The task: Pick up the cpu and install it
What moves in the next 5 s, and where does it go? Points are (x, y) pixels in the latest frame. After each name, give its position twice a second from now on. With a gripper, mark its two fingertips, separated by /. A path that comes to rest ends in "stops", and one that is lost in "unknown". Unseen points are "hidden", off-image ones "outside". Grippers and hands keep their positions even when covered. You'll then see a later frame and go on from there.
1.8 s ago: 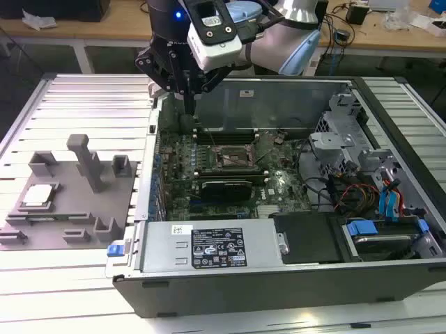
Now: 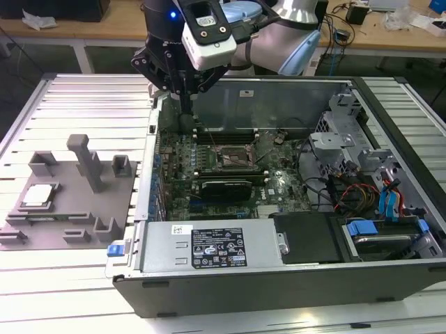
gripper: (188, 114)/(188, 114) (184, 114)/(184, 114) (181, 114)/(181, 114) (177, 114)/(176, 114) (173, 114)/(173, 114) (167, 114)/(166, 114) (163, 115)/(162, 114) (160, 115)/(159, 115) (154, 115)/(154, 115) (148, 115)/(148, 115) (143, 115)/(142, 115)

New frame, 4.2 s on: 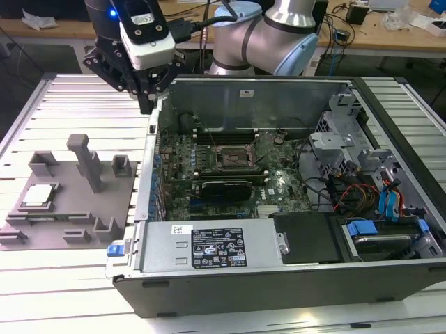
gripper: (151, 115)/(151, 115) (146, 115)/(145, 115) (140, 115)/(140, 115) (134, 115)/(133, 115) (123, 115)/(123, 115) (112, 115)/(112, 115) (103, 115)/(102, 115) (95, 116)/(95, 116) (87, 116)/(87, 116) (78, 116)/(77, 116) (71, 116)/(70, 116)

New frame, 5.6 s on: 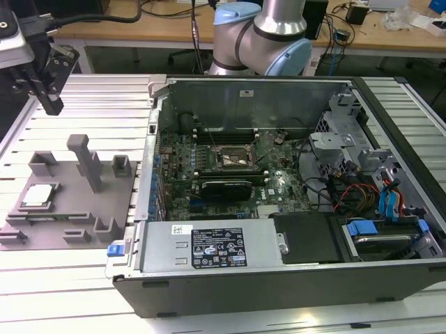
gripper: (62, 116)/(61, 116) (54, 116)/(53, 116) (46, 118)/(46, 118) (37, 121)/(37, 121) (33, 129)/(33, 129) (34, 135)/(34, 135) (36, 140)/(36, 140) (37, 145)/(37, 145) stops

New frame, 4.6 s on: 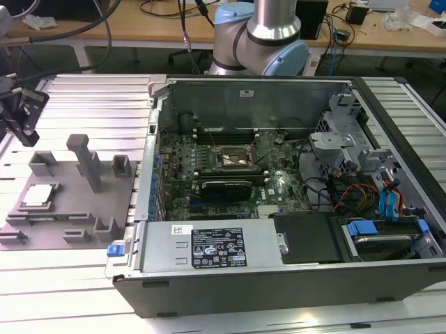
gripper: (37, 147)/(37, 147) (37, 147)/(37, 147) (36, 147)/(36, 147) (35, 149)/(34, 149) (33, 151)/(33, 151) (30, 155)/(30, 155) (29, 160)/(29, 160) (30, 163)/(29, 163) (31, 165)/(30, 165) (32, 167)/(31, 167) (33, 171)/(33, 171)

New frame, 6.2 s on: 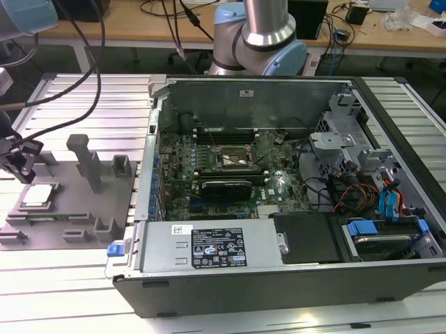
gripper: (34, 182)/(34, 182) (35, 187)/(34, 187) (36, 191)/(36, 191) (36, 191)/(36, 191) (46, 191)/(26, 191) (51, 190)/(19, 189) (53, 192)/(21, 191) (56, 194)/(24, 194) (58, 196)/(27, 196) stops

